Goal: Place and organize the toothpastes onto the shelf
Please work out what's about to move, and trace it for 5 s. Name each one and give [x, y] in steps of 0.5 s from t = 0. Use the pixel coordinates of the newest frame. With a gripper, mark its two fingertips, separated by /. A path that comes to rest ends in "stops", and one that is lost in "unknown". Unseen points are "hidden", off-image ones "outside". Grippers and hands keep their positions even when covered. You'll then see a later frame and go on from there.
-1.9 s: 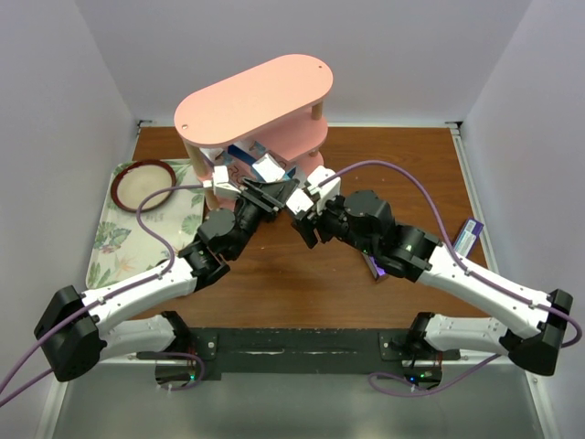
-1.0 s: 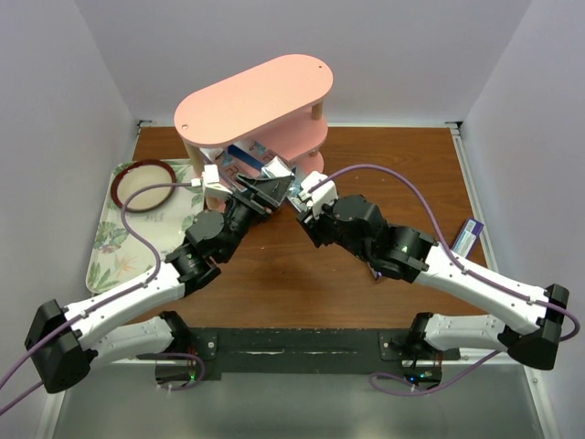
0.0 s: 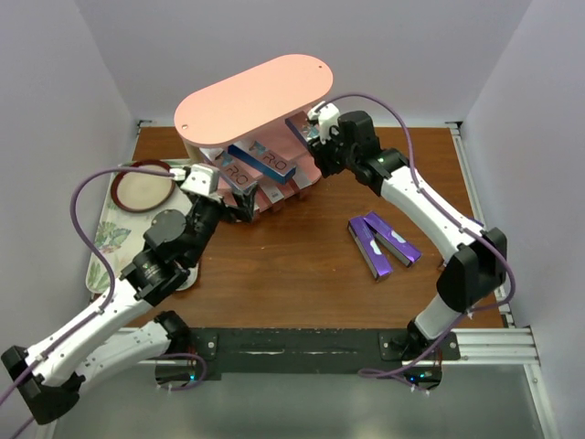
silver and blue toothpaste box: [306, 136] [296, 131] [293, 132] [293, 133] [296, 134] stops
robot's left gripper: [217, 171]/[254, 182] [195, 171]/[231, 178] [192, 171]/[229, 177] [192, 172]/[228, 177] [192, 171]/[228, 177] [193, 171]/[229, 177] [192, 171]/[228, 177] [194, 171]/[229, 177] [196, 171]/[231, 179] [198, 171]/[233, 179] [189, 171]/[224, 177]
robot's right gripper: [317, 162]/[330, 152] [307, 156]/[320, 146] [301, 153]/[314, 143] [298, 152]/[314, 140] [298, 158]/[318, 143] [309, 155]/[322, 147] [304, 152]/[317, 143] [314, 161]/[340, 145] [349, 213]/[381, 205] [359, 253]/[390, 253] [360, 263]/[388, 264]

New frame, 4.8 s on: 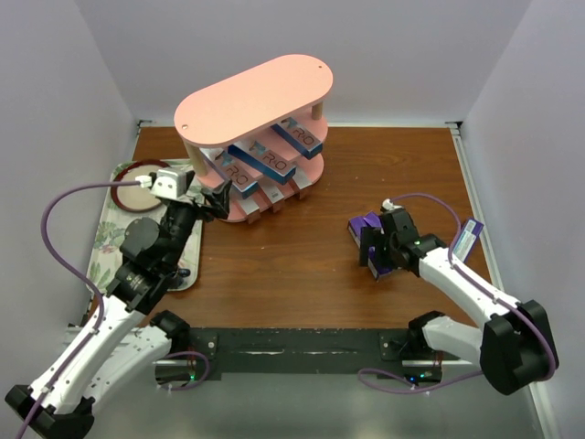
purple toothpaste box: [369, 248] [366, 248] [364, 249] [361, 224] [350, 167] [327, 71] [299, 62] [294, 71] [294, 78] [298, 77] [301, 76]
robot's right gripper: [361, 261]/[391, 263] [357, 266]/[383, 266] [359, 273]/[379, 270] [362, 265]/[376, 264] [358, 200]/[372, 197] [334, 113]/[349, 107] [307, 100]/[321, 92] [302, 98]/[316, 90] [301, 91]/[318, 82] [305, 88]/[322, 79] [313, 99]/[348, 80]

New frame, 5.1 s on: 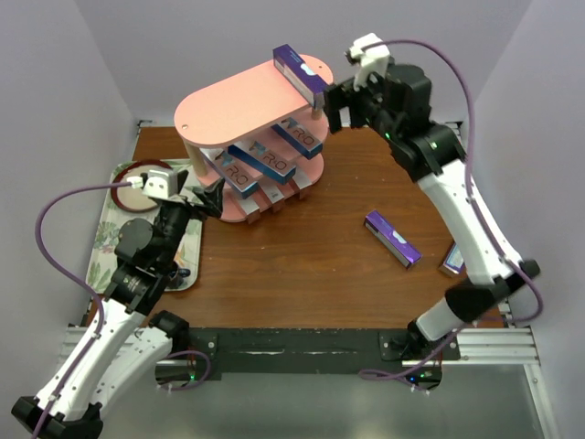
purple toothpaste box: [392, 239] [392, 239] [392, 239] [390, 240] [385, 241] [384, 241] [383, 241] [383, 241] [383, 208] [375, 139] [318, 96]
robot's right gripper: [326, 107]/[362, 89] [378, 180]/[415, 178] [403, 225]/[432, 238] [386, 239]/[411, 253] [366, 252]/[395, 259] [364, 263]/[392, 270] [364, 264]/[389, 270] [373, 266]/[385, 269] [374, 241]/[388, 243] [372, 176]/[388, 174] [326, 128]/[341, 121]

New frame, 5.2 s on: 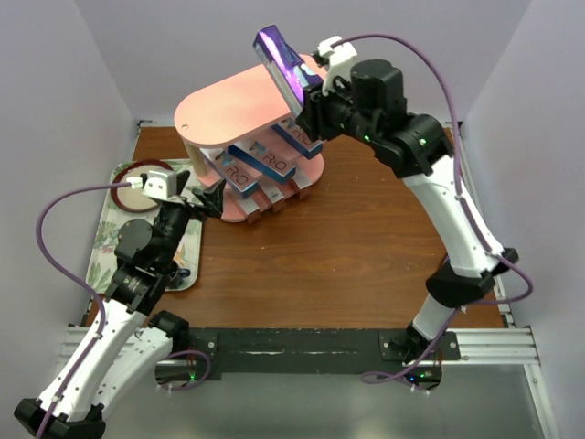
purple toothpaste box: [287, 76] [263, 89] [265, 86] [266, 92] stops
purple toothpaste box: hidden [462, 247] [462, 247] [462, 247] [462, 247] [462, 247] [462, 247] [462, 247] [460, 247] [458, 245] [442, 237]
robot's right gripper: [300, 118]/[314, 111] [279, 129]/[291, 122] [278, 118]/[293, 110] [276, 111]/[290, 104] [267, 113]/[297, 99] [339, 121]/[381, 110] [409, 177]/[447, 185] [442, 227]/[468, 250] [447, 240]/[467, 265] [441, 247]/[456, 266] [430, 241]/[442, 252]

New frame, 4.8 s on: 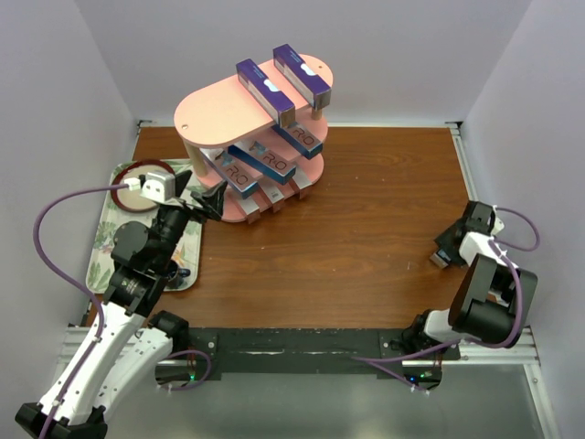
purple toothpaste box: [455, 241] [413, 227] [373, 214] [332, 215] [310, 231] [301, 235] [292, 238] [278, 238] [267, 229] [260, 224] [260, 224]
robot's left gripper: [191, 171]/[225, 180] [199, 172]/[231, 182] [222, 177]/[249, 192] [268, 207]/[288, 217] [279, 223]/[305, 222] [282, 224]/[304, 220] [288, 224]/[297, 222] [268, 223]/[274, 225] [247, 208]/[251, 212] [254, 206]/[254, 211] [257, 206]/[258, 211]
robot's right gripper: [440, 246]/[452, 258] [401, 235]/[413, 243] [366, 222]/[376, 225] [330, 234]/[339, 230] [311, 254]/[322, 246] [302, 260]/[313, 251] [292, 258]/[307, 245] [294, 248]/[310, 235] [302, 246]/[299, 228] [296, 243]/[296, 227] [282, 254]/[282, 241]

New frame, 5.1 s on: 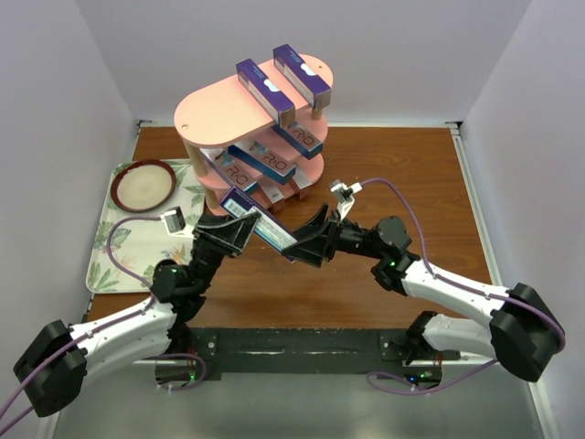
purple toothpaste box: [261, 224] [257, 222] [249, 182] [227, 151] [205, 121] [216, 116] stops
robot's left gripper: [257, 206]/[258, 211] [250, 205]/[253, 216] [203, 198]/[227, 203] [178, 211]/[213, 213] [169, 215]/[204, 215] [168, 214]/[203, 214] [167, 214]/[202, 214] [142, 221]/[177, 213] [124, 224]/[160, 215] [109, 230]/[144, 221] [106, 233]/[141, 224]
robot's right gripper: [282, 251]/[282, 239] [280, 243]/[281, 236] [270, 205]/[277, 195] [234, 170]/[245, 159] [216, 142]/[229, 132] [223, 136]/[240, 124] [214, 141]/[248, 117] [325, 97]/[367, 89] [417, 167]/[459, 173] [435, 207]/[475, 219] [445, 214]/[483, 229]

